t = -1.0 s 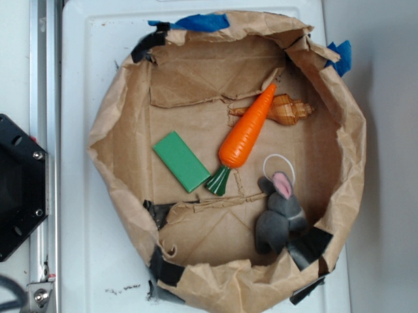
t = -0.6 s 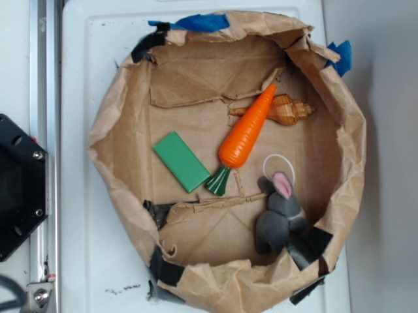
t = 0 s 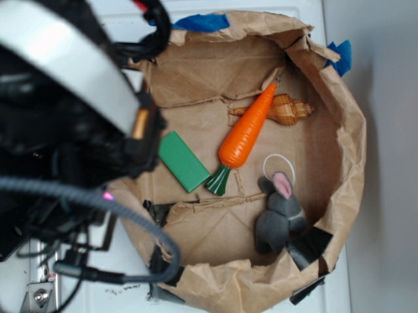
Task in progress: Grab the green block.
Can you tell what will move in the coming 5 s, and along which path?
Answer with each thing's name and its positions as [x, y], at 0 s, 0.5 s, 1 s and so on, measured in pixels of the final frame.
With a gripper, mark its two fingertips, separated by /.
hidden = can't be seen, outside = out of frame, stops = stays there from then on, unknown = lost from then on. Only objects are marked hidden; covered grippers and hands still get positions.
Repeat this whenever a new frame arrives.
robot's right gripper: [132, 122]/[111, 214] [200, 115]/[175, 188] [198, 124]/[172, 184] [180, 146]/[152, 200] [197, 167]/[168, 216] [201, 169]/[172, 217] [199, 158]/[167, 206] [191, 136]/[159, 184] [193, 128]/[165, 177] [202, 139]/[174, 187] [197, 145]/[174, 188]

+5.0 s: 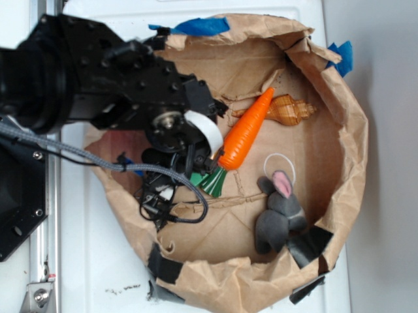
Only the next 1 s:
green block: [180, 162] [174, 165] [178, 147]
robot's right gripper: [197, 145]/[174, 188] [194, 150]/[174, 187] [183, 125]/[176, 173]

